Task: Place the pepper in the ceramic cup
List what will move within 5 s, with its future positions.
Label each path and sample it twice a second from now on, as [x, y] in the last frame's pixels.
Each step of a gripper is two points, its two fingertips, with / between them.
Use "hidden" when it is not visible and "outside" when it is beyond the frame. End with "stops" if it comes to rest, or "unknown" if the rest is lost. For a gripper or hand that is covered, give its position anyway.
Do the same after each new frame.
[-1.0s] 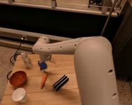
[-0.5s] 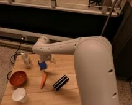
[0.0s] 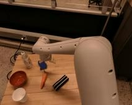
orange carrot-shaped pepper: [44, 80] [44, 80] [44, 80] [44, 80] [44, 80] [44, 80] [44, 80] [44, 80] [44, 77] [39, 74] [39, 75]
robot's right gripper: [53, 63]/[40, 63] [53, 63]/[40, 63] [53, 63]/[40, 63] [52, 66]/[38, 66] [50, 72]/[36, 74] [49, 73]/[34, 75] [50, 75]/[36, 77] [48, 77]/[39, 77] [44, 73]/[43, 74] [36, 71]/[36, 71] [35, 74]/[34, 74]

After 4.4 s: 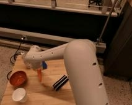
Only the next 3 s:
orange carrot-shaped pepper: [39, 74] [39, 75] [38, 76] [33, 77] [19, 84] [12, 89] [12, 90]
robot's right gripper: [39, 70]/[38, 71] [34, 74]/[33, 74] [35, 74]/[34, 74] [31, 74]/[30, 74] [11, 80]/[10, 81] [5, 86]/[4, 88] [8, 84]/[3, 96]

